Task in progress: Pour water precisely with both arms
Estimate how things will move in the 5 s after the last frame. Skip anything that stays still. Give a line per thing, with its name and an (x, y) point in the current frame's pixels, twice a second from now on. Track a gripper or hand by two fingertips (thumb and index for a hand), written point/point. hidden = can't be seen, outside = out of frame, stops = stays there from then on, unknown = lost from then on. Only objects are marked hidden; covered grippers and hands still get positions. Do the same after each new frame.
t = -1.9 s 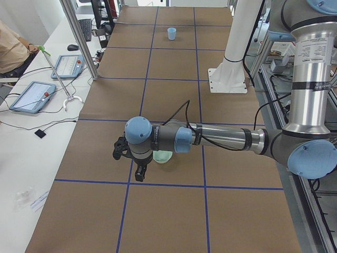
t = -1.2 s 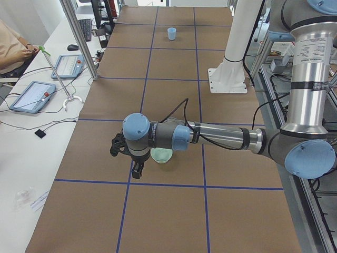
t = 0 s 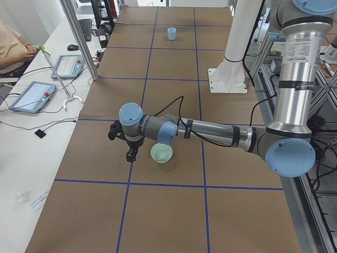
pale green bowl: (162, 153) (162, 153) (162, 153) (162, 153) (162, 152) hidden hidden hidden (162, 75) stops
hand on the left: (33, 51)/(36, 53) (33, 52)/(36, 54) (32, 51)/(35, 54) (32, 51)/(35, 53) (31, 51)/(34, 53) (31, 51)/(35, 53) (30, 49)/(35, 51) (28, 45)/(33, 48) (26, 42)/(31, 44) (18, 31)/(22, 30) (11, 24)/(14, 20)
hand on the right: (34, 47)/(38, 50) (34, 47)/(38, 50) (34, 47)/(38, 49) (33, 46)/(38, 49) (33, 46)/(38, 49) (33, 46)/(38, 49) (32, 45)/(37, 48) (27, 41)/(33, 45) (23, 38)/(29, 42) (19, 31)/(23, 30) (16, 26)/(17, 21)
robot's left gripper: (134, 160)/(141, 144) (144, 162)/(150, 146) (151, 169)/(156, 155) (154, 169)/(158, 155) (156, 162)/(156, 159) (157, 146)/(157, 146) (148, 117)/(148, 117) (154, 94)/(154, 93) (163, 81)/(163, 80) (165, 80)/(165, 80) (163, 82)/(163, 73)

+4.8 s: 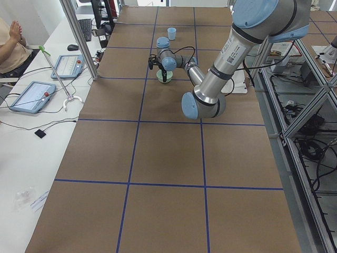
hand on the left: (13, 25)/(15, 21) (9, 24)/(13, 20) (12, 26)/(18, 24) (14, 27)/(19, 25) (7, 24)/(12, 20) (6, 24)/(9, 19) (5, 23)/(7, 18) (6, 22)/(8, 17) (8, 22)/(11, 17) (7, 21)/(10, 15) (4, 19)/(7, 13)
hand on the right: (17, 26)/(18, 22) (14, 24)/(15, 20) (16, 27)/(19, 25) (17, 28)/(21, 27) (13, 26)/(14, 21) (11, 25)/(12, 20) (10, 24)/(10, 19) (10, 23)/(11, 18) (13, 23)/(14, 18) (12, 22)/(12, 17) (9, 21)/(10, 15)
robot's left gripper: (165, 82)/(164, 77) (162, 77)/(162, 68) (153, 88)/(157, 78) (136, 115)/(144, 104) (128, 156)/(139, 141) (130, 165)/(141, 149) (130, 165)/(141, 150) (130, 164)/(141, 149) (131, 161)/(142, 146) stops
robot's right gripper: (163, 4)/(162, 1) (161, 4)/outside (159, 3)/outside (158, 7)/(161, 3) (159, 12)/(164, 8) (162, 20)/(168, 16) (167, 28)/(174, 23) (170, 32)/(178, 27) (170, 36)/(178, 31) stops

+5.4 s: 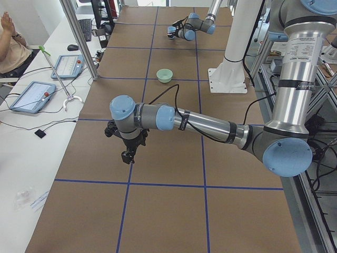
light blue cup: (172, 33) (171, 33) (169, 31) (167, 28) (162, 27) (156, 27) (152, 29) (151, 31) (154, 34) (158, 37) (162, 41)
hand on the left: (3, 18)/(5, 12) (8, 20)/(12, 14) (8, 20)/(12, 14) (5, 19)/(8, 13) (3, 17)/(5, 12) (2, 16)/(3, 10) (1, 15)/(2, 9) (3, 16)/(4, 9) (2, 14)/(3, 8) stops
robot's left gripper: (133, 162)/(143, 146) (133, 162)/(143, 146) (133, 162)/(143, 146) (133, 162)/(143, 146) (133, 163)/(143, 147) (134, 166)/(143, 150) (136, 177)/(142, 159) (138, 181)/(143, 162) stops
robot's right gripper: (168, 35)/(176, 31) (167, 36)/(175, 31) (167, 35)/(173, 31) (164, 33)/(170, 29) (158, 28)/(164, 25) (151, 30)/(156, 26) (148, 33)/(152, 29) (148, 35)/(150, 30) (151, 40)/(149, 35) (159, 43)/(154, 39) (165, 46)/(158, 43)

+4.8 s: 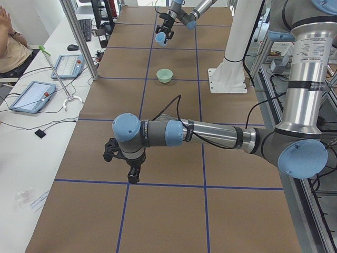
light blue cup: (161, 39) (164, 44) (167, 49) (168, 53) (169, 57) (169, 60) stops
hand on the left: (0, 12)/(1, 6) (0, 14)/(2, 9) (0, 16)/(4, 11) (1, 18)/(5, 13) (1, 18)/(5, 13) (2, 18)/(6, 13) (1, 18)/(5, 12) (2, 19)/(8, 15) (3, 20)/(10, 17) stops
hand on the right: (5, 16)/(4, 10) (6, 18)/(5, 12) (6, 19)/(7, 13) (7, 20)/(8, 14) (8, 20)/(10, 15) (9, 21)/(12, 15) (8, 20)/(11, 14) (8, 18)/(9, 13) stops
robot's right gripper: (163, 45)/(156, 42) (168, 48)/(160, 46) (170, 54)/(162, 52) (172, 62)/(164, 60) (172, 65)/(164, 62) stops

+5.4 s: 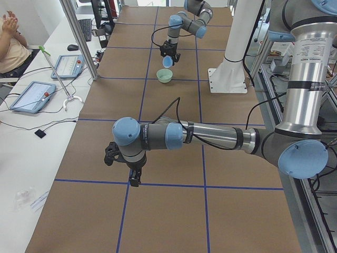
light blue cup: (168, 62) (167, 62) (166, 62) (163, 59) (159, 55) (154, 49) (152, 44) (154, 39) (157, 32) (160, 30) (162, 30)
hand on the left: (4, 18)/(11, 17) (3, 19)/(10, 16) (3, 19)/(9, 15) (1, 17)/(5, 12) (0, 16)/(3, 11) (1, 17)/(4, 12) (2, 20)/(7, 15) (4, 23)/(11, 19) (6, 25)/(11, 22) (8, 23)/(13, 19) (7, 22)/(12, 18)
hand on the right: (9, 17)/(9, 11) (8, 18)/(5, 12) (6, 19)/(2, 13) (6, 18)/(5, 12) (6, 17)/(6, 11) (7, 17)/(7, 11) (9, 18)/(9, 12) (13, 19)/(13, 14) (11, 20)/(12, 15) (13, 22)/(15, 17) (12, 21)/(14, 16)
robot's left gripper: (138, 183)/(143, 163) (138, 183)/(143, 163) (138, 183)/(143, 163) (138, 183)/(143, 163) (138, 182)/(143, 163) (137, 181)/(143, 161) (136, 180)/(142, 161) (136, 179)/(141, 160) (136, 175)/(142, 156) stops
robot's right gripper: (172, 67)/(164, 63) (171, 67)/(163, 63) (170, 68)/(162, 64) (165, 67)/(159, 62) (156, 62)/(153, 56) (150, 56)/(149, 50) (148, 49)/(149, 44) (151, 43)/(153, 38) (155, 35)/(158, 31) (158, 33)/(161, 29) (159, 33)/(162, 29)

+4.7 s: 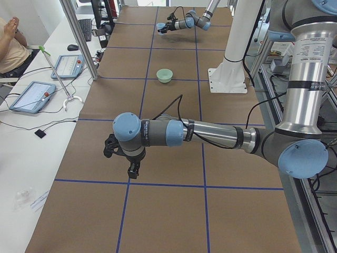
hand on the left: (9, 23)/(14, 18) (5, 22)/(11, 19) (2, 22)/(8, 19) (3, 22)/(8, 19) (2, 20)/(6, 16) (1, 19)/(4, 13) (1, 18)/(4, 12) (1, 17)/(4, 12) (0, 15)/(3, 10) (0, 14)/(2, 9) (1, 17)/(5, 12)
hand on the right: (13, 22)/(16, 17) (12, 20)/(14, 15) (11, 18)/(12, 14) (11, 18)/(12, 13) (9, 19)/(10, 14) (7, 20)/(8, 15) (7, 20)/(8, 14) (7, 19)/(7, 14) (5, 19)/(6, 13) (4, 18)/(4, 12) (5, 14)/(4, 8)
robot's right gripper: (158, 33)/(161, 29) (159, 34)/(162, 29) (159, 34)/(163, 29) (161, 34)/(164, 28) (163, 33)/(166, 28) (164, 34)/(166, 29) (166, 33)/(168, 28) (168, 32)/(169, 27) (169, 30)/(170, 25) (166, 25)/(166, 21) (159, 16)/(160, 12)

